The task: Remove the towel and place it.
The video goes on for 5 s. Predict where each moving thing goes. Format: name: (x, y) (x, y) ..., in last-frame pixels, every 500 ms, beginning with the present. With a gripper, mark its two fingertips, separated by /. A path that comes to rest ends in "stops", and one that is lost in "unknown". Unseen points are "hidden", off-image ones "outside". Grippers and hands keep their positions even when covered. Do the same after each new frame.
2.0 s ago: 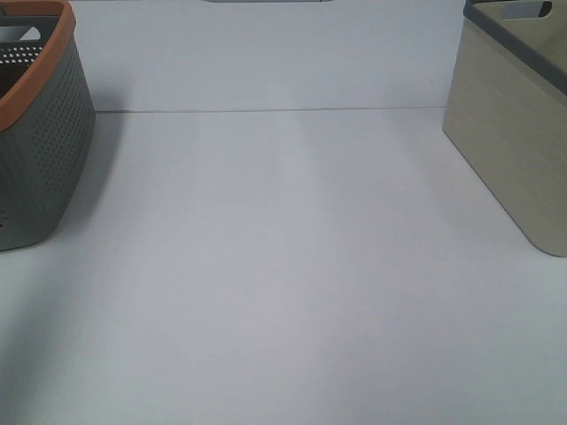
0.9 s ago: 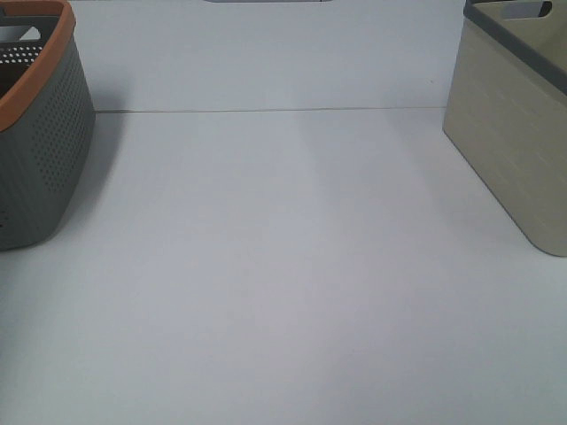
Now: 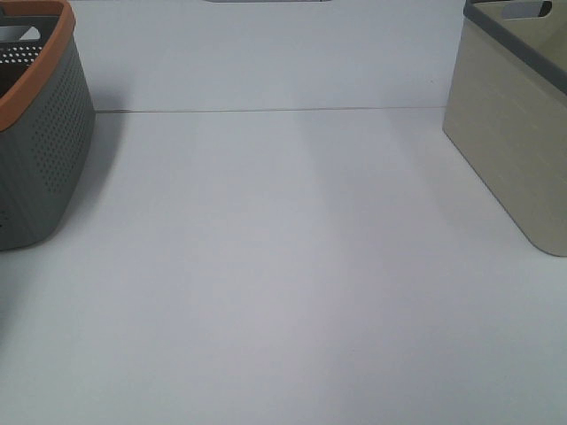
brown towel: (8, 78) (8, 78) (8, 78) (8, 78) (8, 78) (8, 77) (7, 76) hidden hidden (80, 61) (200, 103)

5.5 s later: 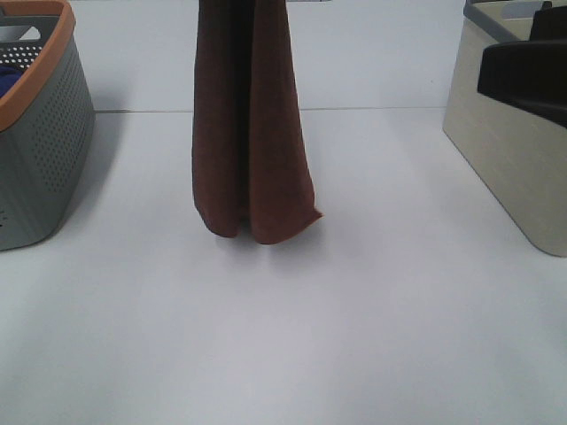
brown towel: (250, 111) (283, 116) (296, 121) (279, 124) (282, 124) (278, 125) (280, 128) (280, 132) (270, 134) (269, 110) (279, 56)
right gripper: (480, 71)/(533, 27) (424, 90)/(465, 52) (365, 121)/(395, 90) (300, 171)/(325, 145) (299, 232)/(320, 209) (303, 245)/(318, 228) (310, 238)/(315, 232) (338, 245)/(340, 239) (379, 181)/(380, 176) (400, 144)/(402, 139) outside

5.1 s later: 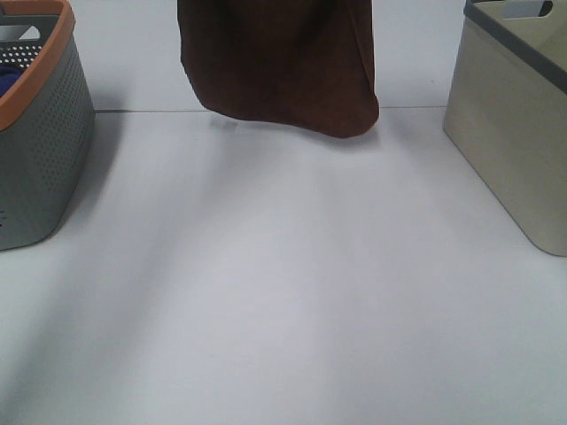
brown towel: (280, 49) (270, 82) (286, 141) (299, 178) (298, 192) (291, 211) (289, 235) stops
left gripper: outside (215, 44)/(213, 42) (203, 122)/(200, 119) (194, 181)/(192, 178) (181, 205)/(179, 201) (159, 232)/(157, 228) (163, 254)/(157, 240) (183, 244)/(166, 221) (163, 134)/(118, 117) (140, 27)/(67, 18) outside
right gripper: outside (348, 73)/(346, 68) (383, 150)/(382, 145) (412, 218)/(413, 213) (420, 240)/(422, 236) (421, 269)/(425, 266) (409, 282)/(437, 271) (397, 265)/(437, 259) (428, 136)/(487, 135) (462, 11)/(538, 14) outside

